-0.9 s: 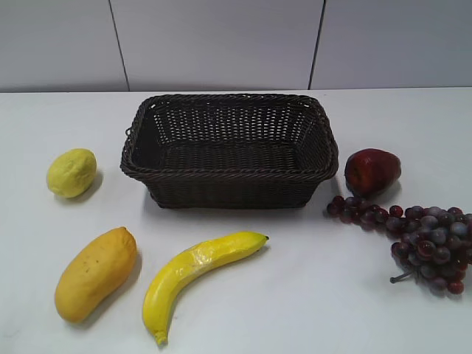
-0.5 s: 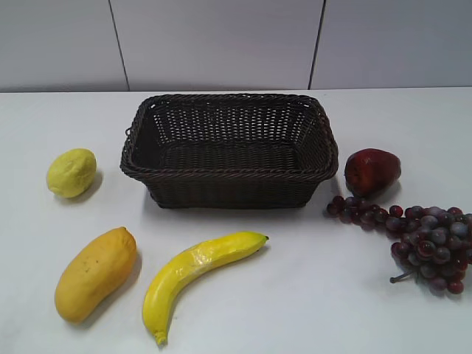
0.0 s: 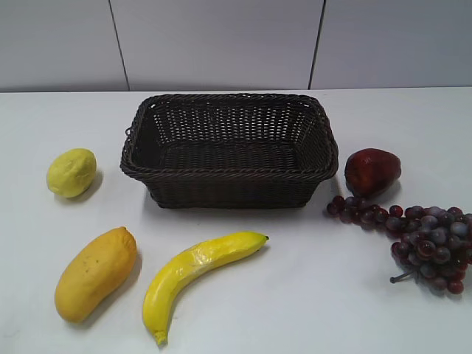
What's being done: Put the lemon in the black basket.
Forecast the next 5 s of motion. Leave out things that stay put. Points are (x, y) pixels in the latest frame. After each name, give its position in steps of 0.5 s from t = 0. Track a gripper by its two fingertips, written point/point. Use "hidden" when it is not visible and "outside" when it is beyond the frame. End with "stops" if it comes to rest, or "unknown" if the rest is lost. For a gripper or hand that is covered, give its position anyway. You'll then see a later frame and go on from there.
yellow lemon: (72, 173) (72, 173) (72, 173) (72, 173) (72, 173) (72, 174) (72, 176) (72, 98) (161, 32) (207, 68) (229, 130)
robot's left gripper: outside outside outside outside (49, 134)/(78, 152) (71, 148)/(97, 164) (71, 167)/(96, 182) (60, 100)/(86, 116) outside/(184, 9) (253, 77)/(279, 94) (242, 145)/(267, 165)

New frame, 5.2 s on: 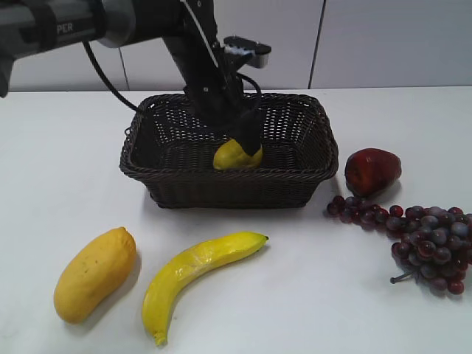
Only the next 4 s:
robot's left gripper: (243, 128)/(269, 147) (155, 57)/(187, 69) (32, 51)/(70, 54) outside/(5, 113) outside outside outside outside unknown

